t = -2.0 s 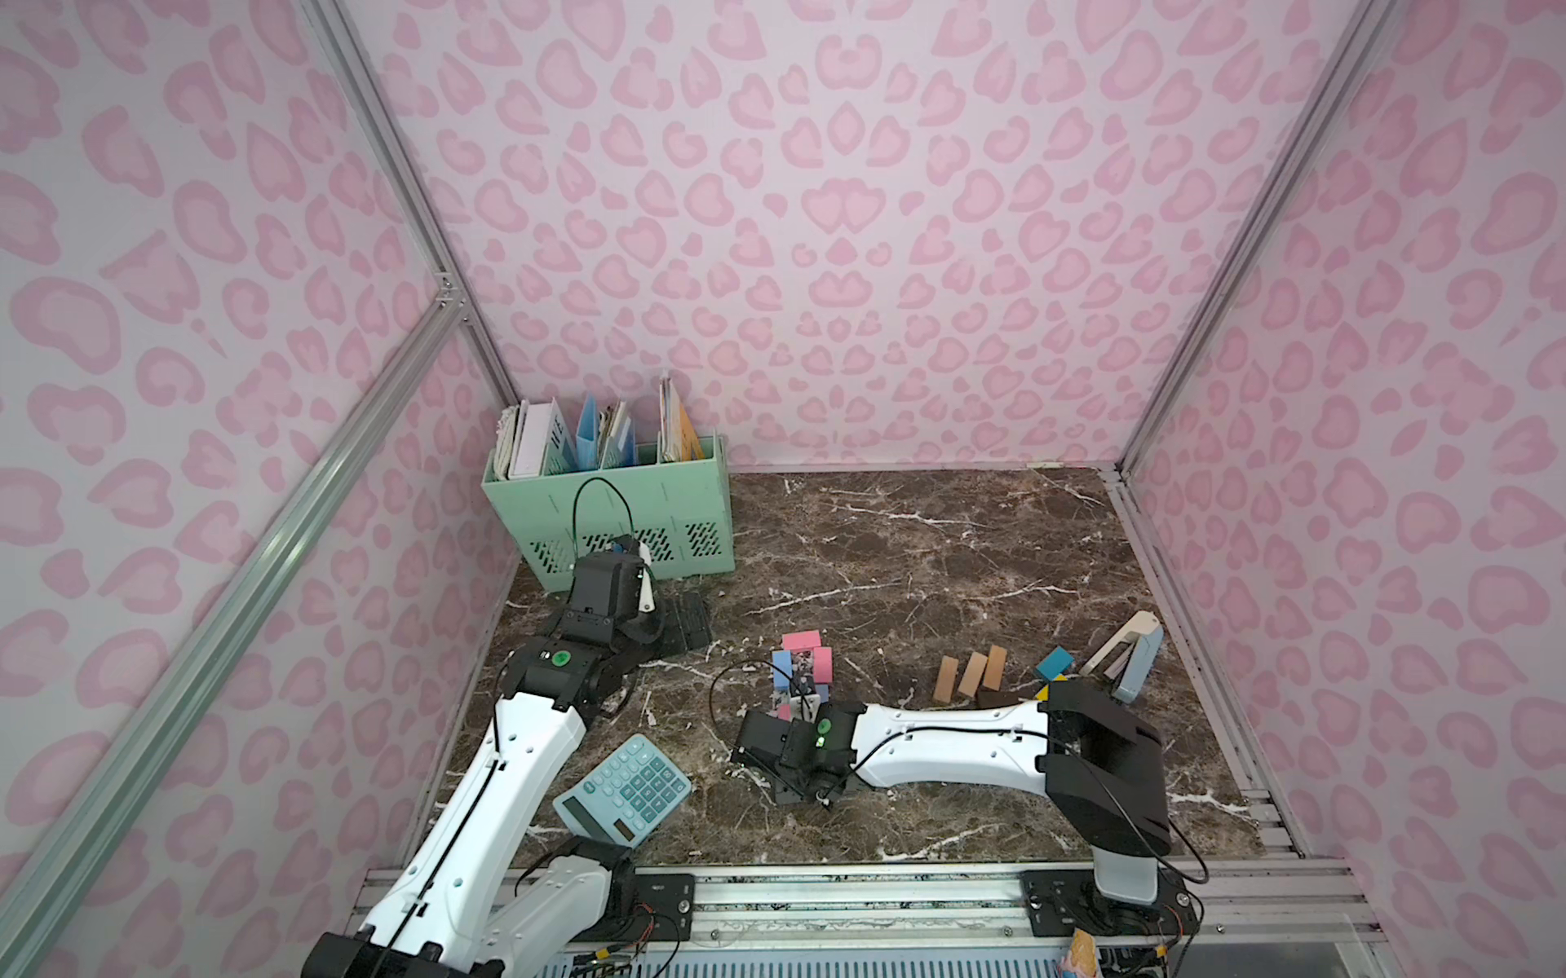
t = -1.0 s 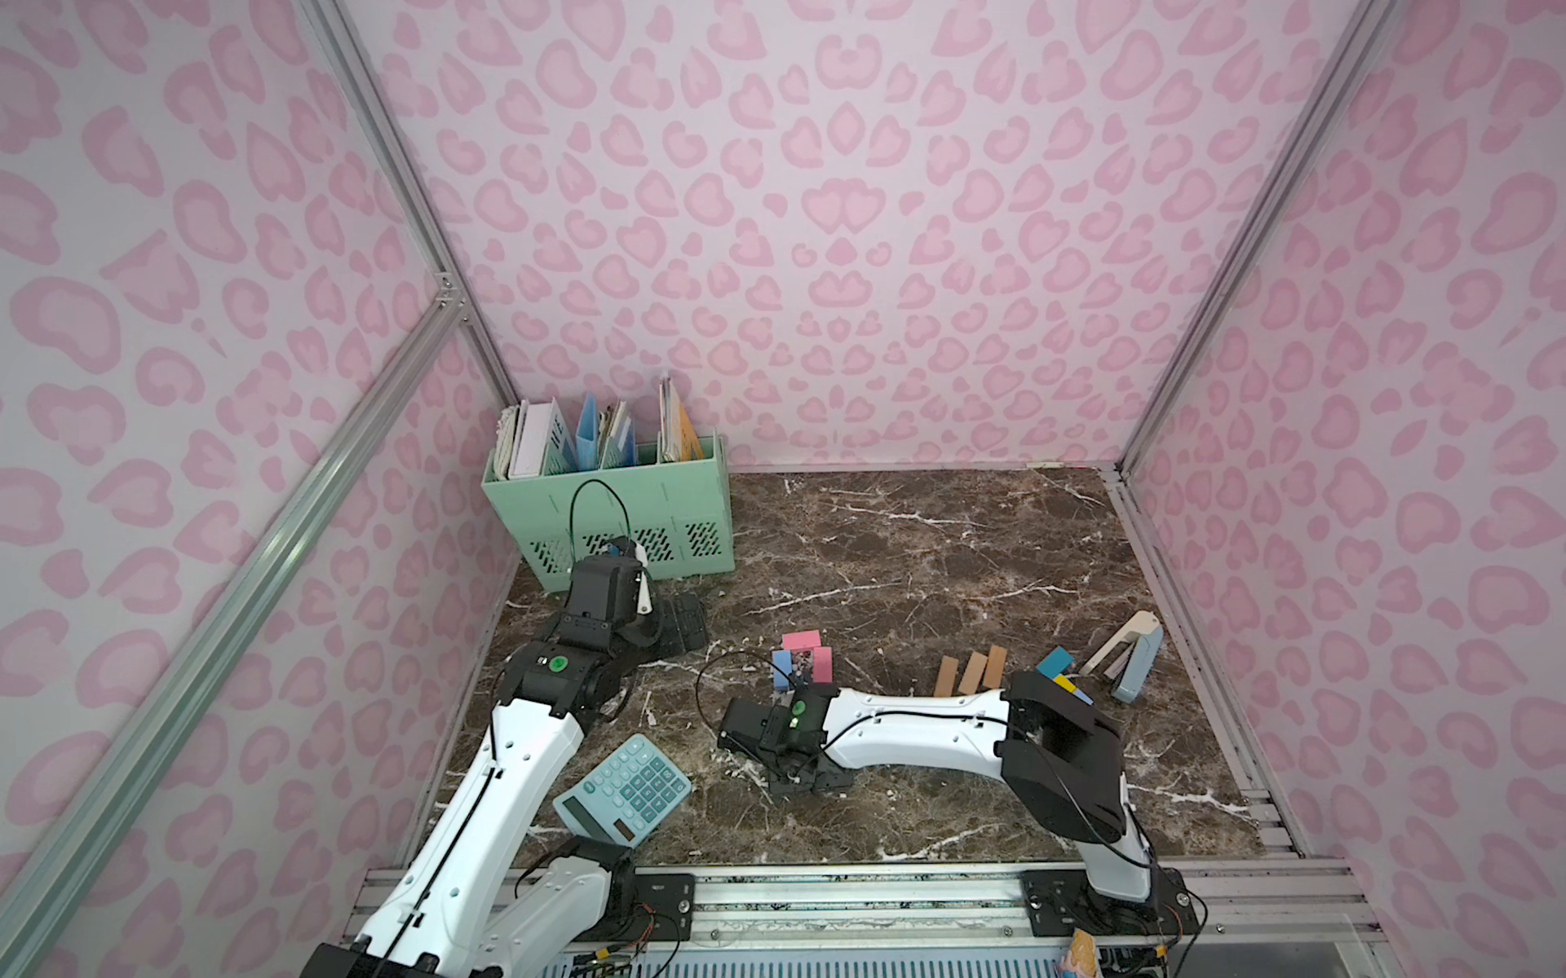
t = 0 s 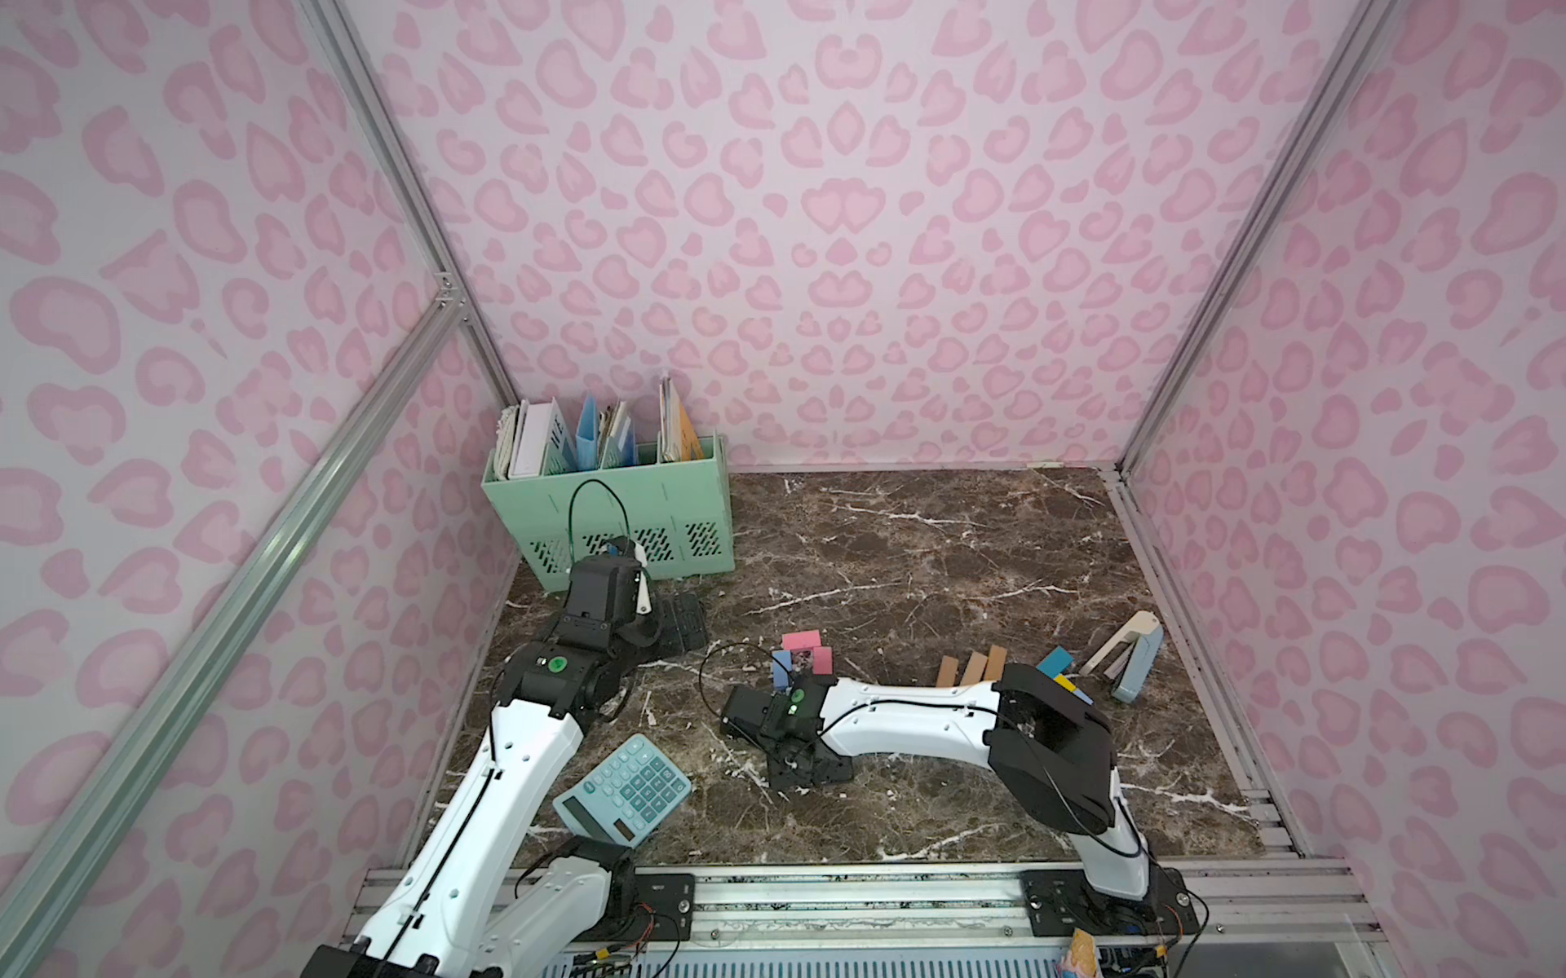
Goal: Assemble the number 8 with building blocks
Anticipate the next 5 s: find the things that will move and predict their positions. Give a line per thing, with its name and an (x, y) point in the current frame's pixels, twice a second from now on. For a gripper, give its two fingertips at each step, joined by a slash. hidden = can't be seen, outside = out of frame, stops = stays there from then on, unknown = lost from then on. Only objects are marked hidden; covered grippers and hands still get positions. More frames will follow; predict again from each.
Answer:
robot's right gripper: (787, 770)/(829, 767) (786, 766)/(826, 765) (786, 763)/(826, 763) (781, 762)/(828, 763) (766, 758)/(831, 757) (765, 713)/(832, 712) (823, 678)/(888, 682) (937, 652)/(996, 672) (988, 674)/(1038, 698) (975, 696)/(1023, 713) (976, 705)/(1020, 719)

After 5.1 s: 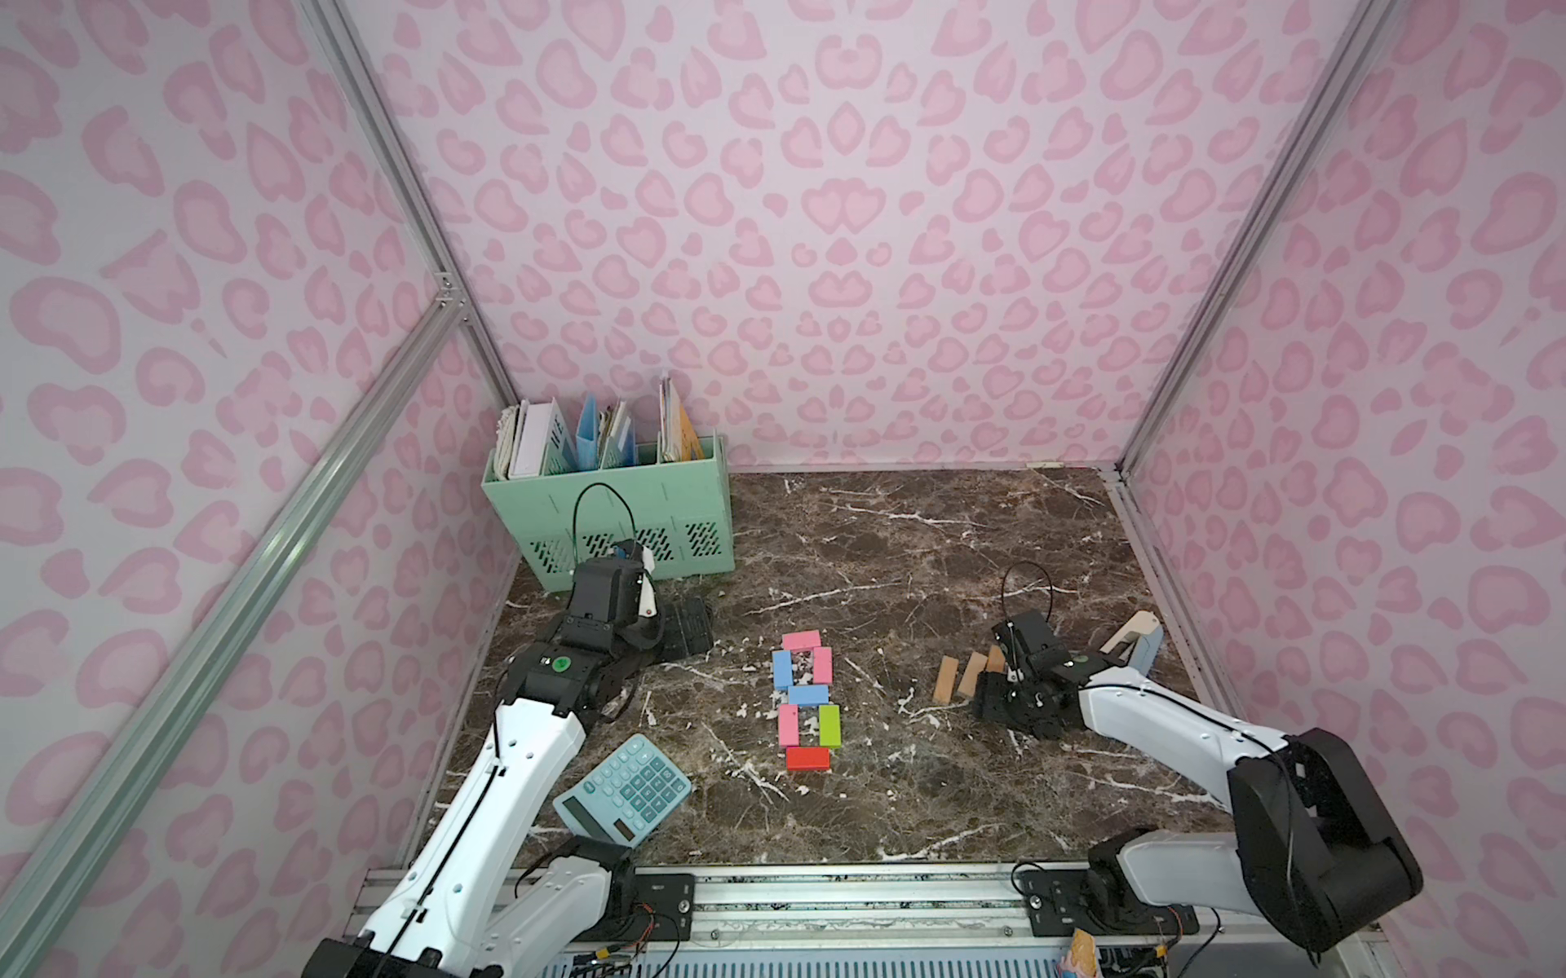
dark brown block: (996, 702) (996, 702) (984, 692) (974, 683) (937, 658) (909, 641) stops
robot's right gripper: (976, 705)/(1020, 719) (976, 701)/(1019, 711) (970, 697)/(1007, 703) (965, 673)/(1003, 680) (926, 659)/(963, 663) (893, 643)/(928, 645) (891, 636)/(926, 640) (890, 630)/(924, 634) (882, 617)/(934, 623) (910, 620)/(969, 629) (946, 654)/(1001, 665)

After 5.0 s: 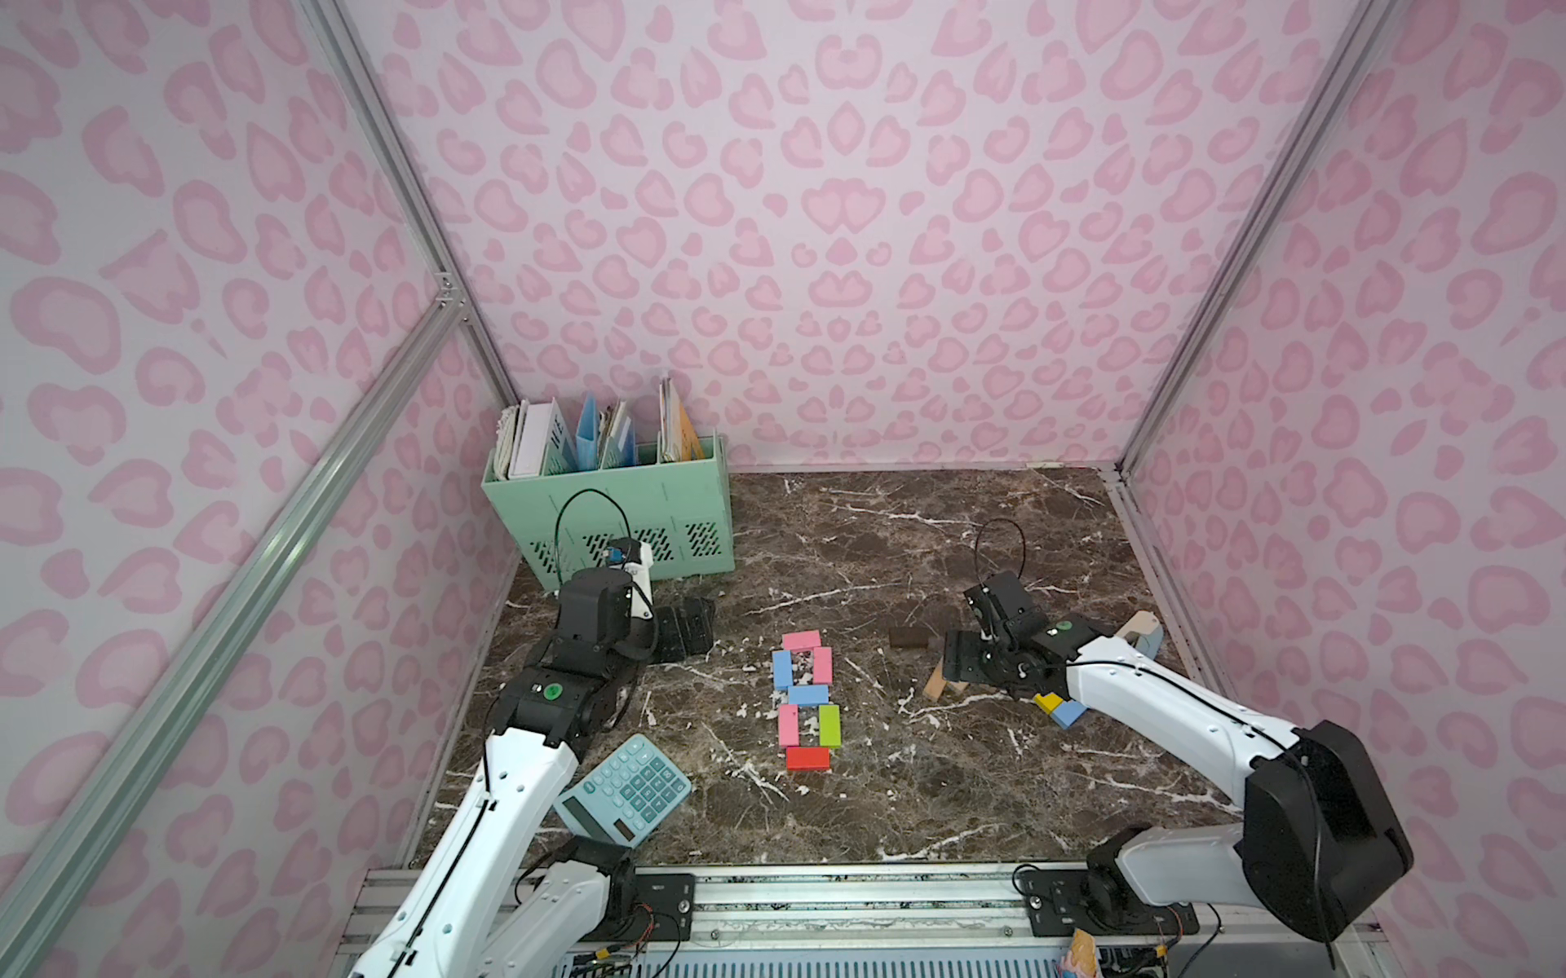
teal block: hidden hidden hidden (1052, 665) (1053, 666) (1044, 663) (1003, 645) hidden (914, 684) (900, 679) (894, 669)
robot's left gripper: (651, 614)/(713, 605) (651, 613)/(713, 605) (652, 617)/(714, 608) (655, 619)/(716, 610) (655, 619)/(717, 610) (650, 618)/(712, 609) (626, 615)/(692, 603) (610, 620)/(678, 606) stops
robot's right gripper: (946, 657)/(999, 667) (977, 657)/(1024, 673) (1031, 675)/(1075, 698) (1032, 651)/(1068, 673) (1040, 654)/(1072, 674) (1048, 649)/(1059, 656) (972, 638)/(989, 643) (914, 665)/(931, 667) (897, 672)/(914, 672) (888, 670)/(904, 671) (882, 661)/(899, 661)

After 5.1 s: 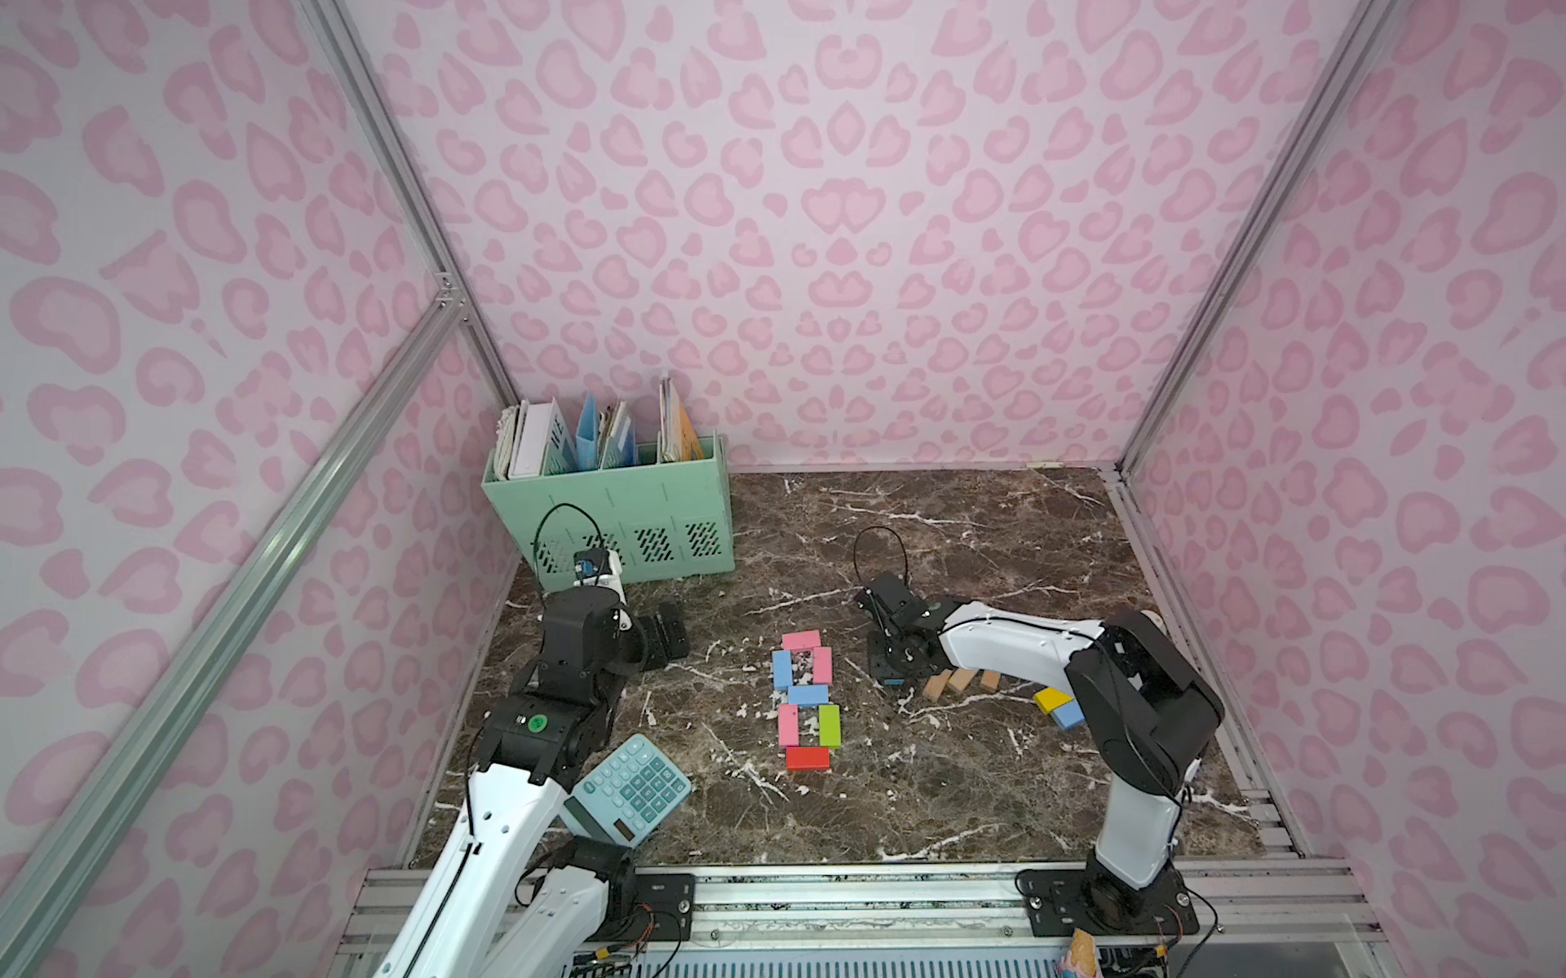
robot's right gripper: (882, 660)/(898, 661) (878, 661)/(903, 662) (872, 639)/(913, 642) (919, 637)/(966, 646) (995, 660)/(1039, 679) (1020, 677)/(1055, 699) stops

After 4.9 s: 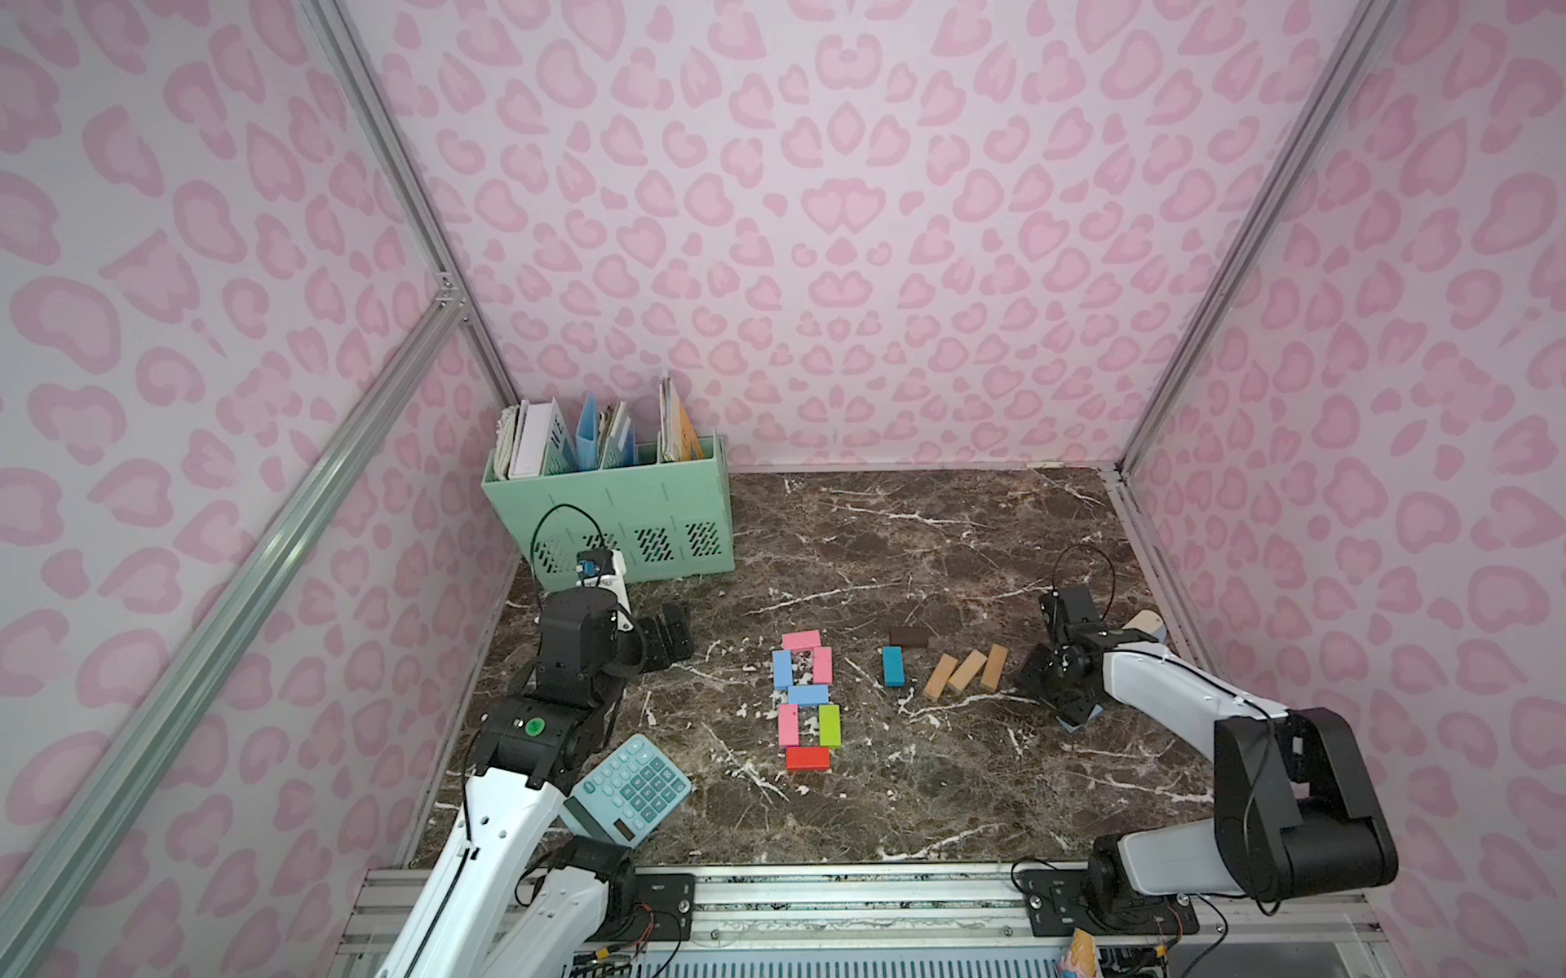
yellow block: hidden (1047, 689) (1033, 677) (981, 668) (927, 681) (946, 684) (971, 687) hidden hidden (932, 665) (932, 665)
wooden block: (940, 677) (940, 677) (940, 677) (940, 677) (940, 677) hidden (1011, 699) stops
wooden block: (967, 672) (967, 672) (967, 672) (967, 672) hidden hidden hidden (1015, 680) stops
robot's right gripper: (1023, 683)/(1053, 705) (1028, 680)/(1055, 703) (1037, 679)/(1048, 687) (956, 651)/(971, 657) (908, 671)/(924, 675) (952, 679)/(969, 685) (938, 680)/(955, 683) (920, 667)/(937, 668) (918, 664)/(936, 666) (918, 646)/(956, 649) (1027, 674)/(1074, 701)

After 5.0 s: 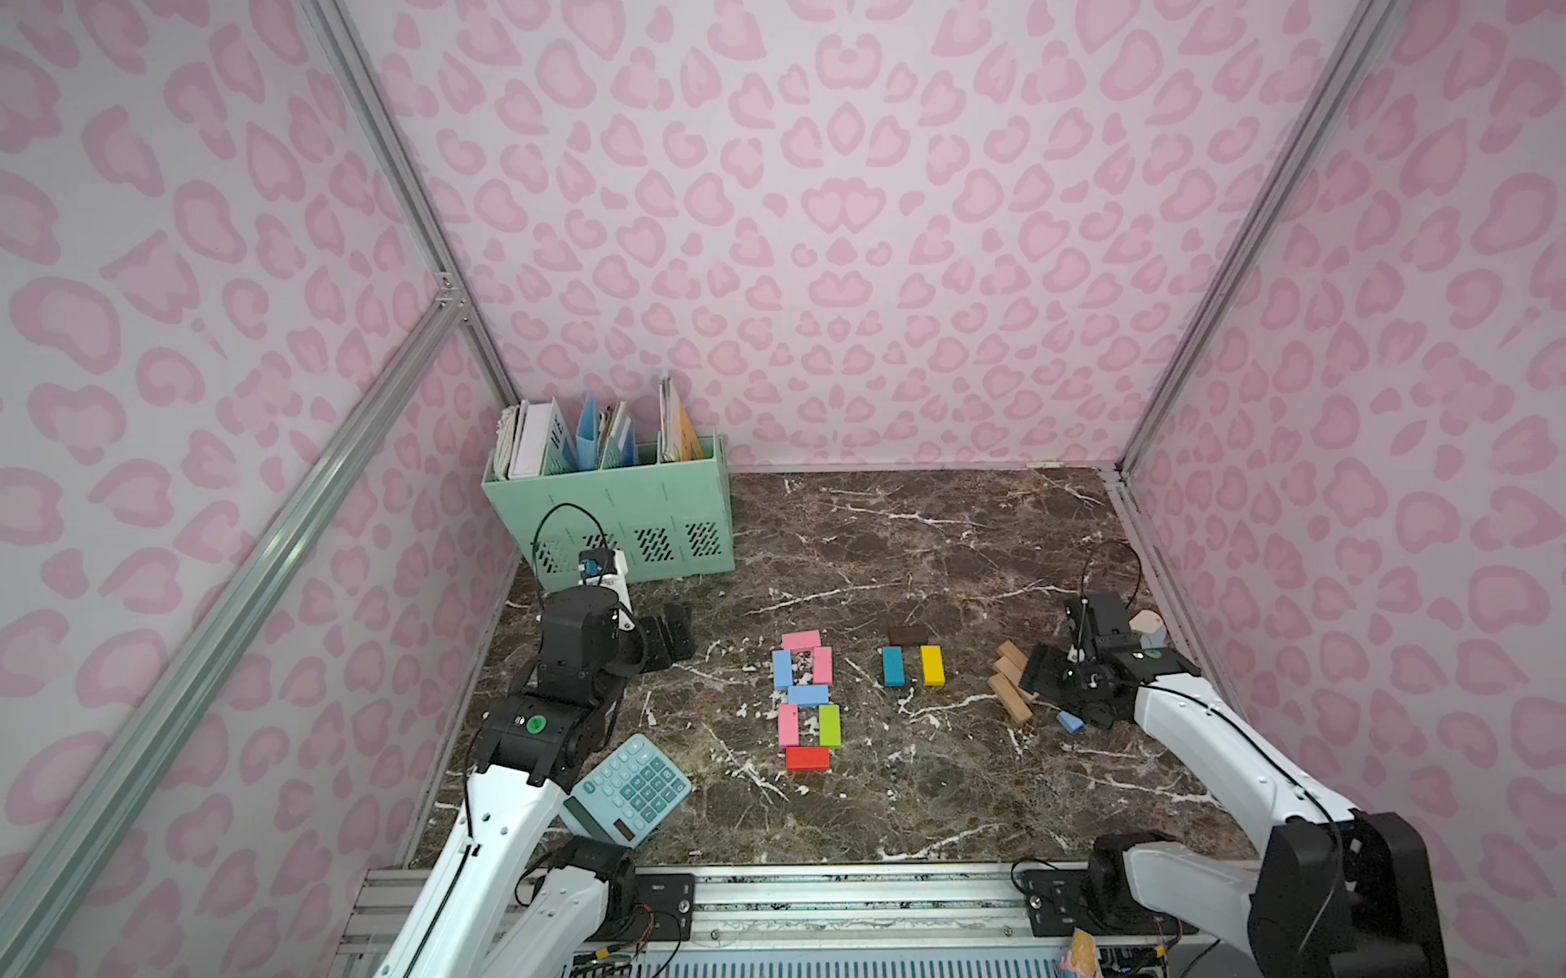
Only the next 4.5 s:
light blue block: (1079, 714) (1079, 714) (1073, 708) (1060, 692) hidden (905, 707) (911, 707) stops
robot's right gripper: (1027, 674)/(1074, 701) (1061, 697)/(1094, 726) (1068, 706)/(1077, 714) (992, 653)/(1008, 657) (919, 726)/(934, 721) (905, 728)/(922, 721) (914, 741)/(952, 725) (926, 725)/(966, 715) (934, 714)/(976, 706) (940, 711)/(982, 705)

